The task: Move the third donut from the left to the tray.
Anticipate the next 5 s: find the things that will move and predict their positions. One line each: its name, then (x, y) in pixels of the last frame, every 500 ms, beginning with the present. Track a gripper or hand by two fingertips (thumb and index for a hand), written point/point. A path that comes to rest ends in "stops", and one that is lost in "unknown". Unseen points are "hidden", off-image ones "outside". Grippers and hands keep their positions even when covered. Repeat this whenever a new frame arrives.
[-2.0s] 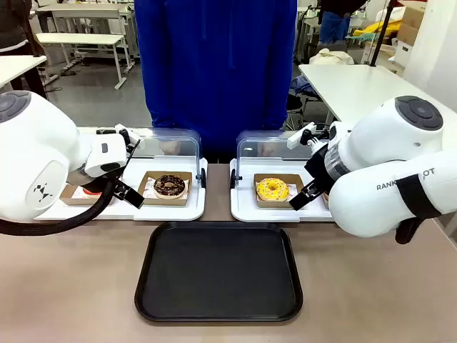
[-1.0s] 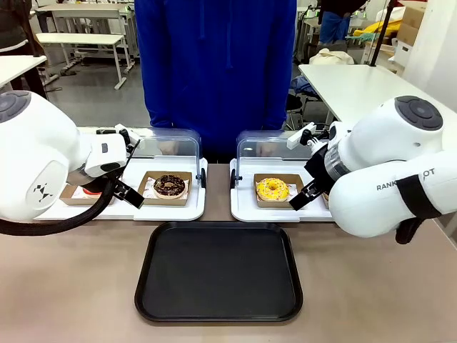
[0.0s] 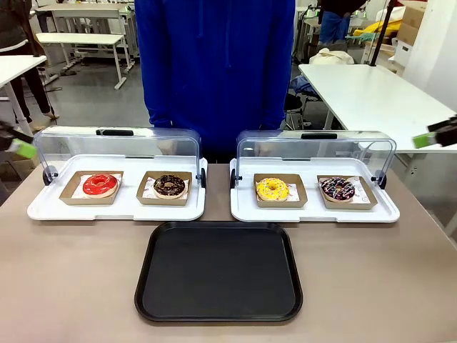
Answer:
robot's left gripper: (41, 155)/(38, 143) outside outside outside outside outside stops
robot's right gripper: (428, 131)/(414, 141) outside outside outside stops

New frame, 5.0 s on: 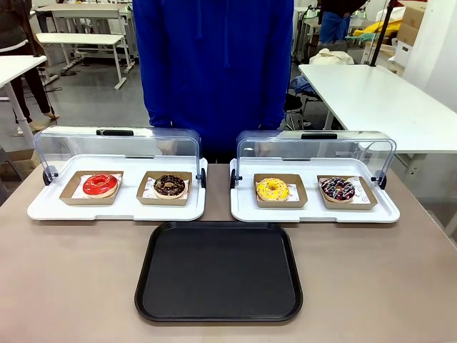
hand on the left: (174, 152)/(169, 156) (175, 152)/(170, 156) (176, 152)/(171, 156) (176, 152)/(171, 156) (176, 152)/(171, 156) (175, 152)/(170, 156) (175, 152)/(170, 156) (172, 152)/(167, 157) (165, 152)/(160, 157) (158, 152)/(153, 157) (158, 152)/(153, 157)
hand on the right: (257, 153)/(262, 158) (258, 153)/(263, 158) (259, 153)/(264, 158) (259, 153)/(264, 158) (259, 153)/(264, 158) (259, 153)/(264, 158) (265, 125)/(268, 138) (268, 106)/(271, 124) (266, 112)/(270, 129) (264, 117)/(270, 134) (263, 120)/(270, 136)

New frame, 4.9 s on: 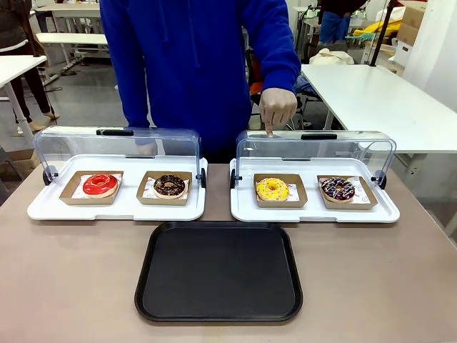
hand on the left: (155, 152)/(150, 157) (169, 152)/(164, 156) (171, 152)/(166, 156) stops
robot's right gripper: outside outside (419, 124)/(411, 147) (346, 131)/(339, 163) (313, 166)/(311, 198) (313, 166)/(312, 198) (308, 167)/(309, 197) (301, 175)/(302, 202) (296, 181)/(299, 208) (296, 183)/(298, 209) (295, 185)/(298, 211)

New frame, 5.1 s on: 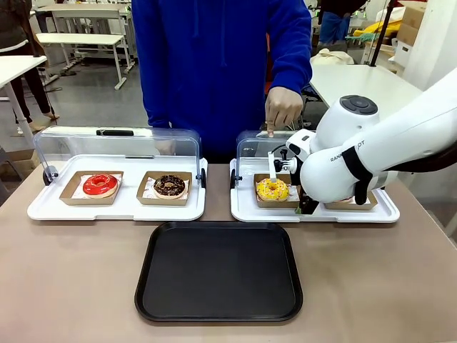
yellow donut in cardboard box: (280, 190) (280, 190) (279, 190) (280, 188) (279, 188) (278, 185) (276, 183) (269, 187) (242, 217) (228, 235) (226, 241)
hand on the right: (267, 119)/(271, 136) (267, 119)/(271, 136) (267, 119)/(271, 136) (267, 119)/(271, 136) (248, 128)/(252, 137) (251, 137)/(256, 144) (254, 145)/(259, 151) (257, 152)/(262, 157) stops
robot's right gripper: (295, 186)/(298, 212) (296, 187)/(298, 211) (296, 197)/(297, 208) (297, 205)/(297, 205) (296, 206)/(296, 206) (298, 199)/(298, 199) (301, 196)/(301, 197) (288, 204)/(288, 204) (261, 235)/(261, 236) (251, 258)/(251, 259) (246, 266)/(246, 266)

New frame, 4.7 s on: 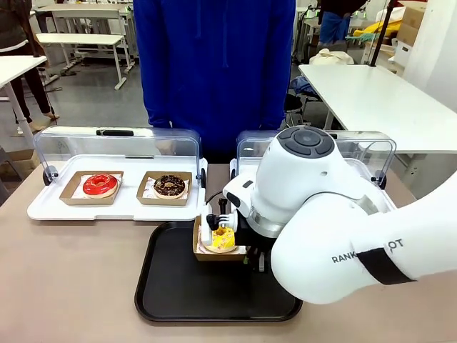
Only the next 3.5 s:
yellow donut in cardboard box: (226, 239) (226, 243) (226, 248) stops
robot's right gripper: (248, 261)/(248, 261) (246, 269)/(246, 270) (247, 265)/(249, 281) (247, 260)/(249, 282) (255, 238)/(258, 274) (259, 225)/(263, 264) stops

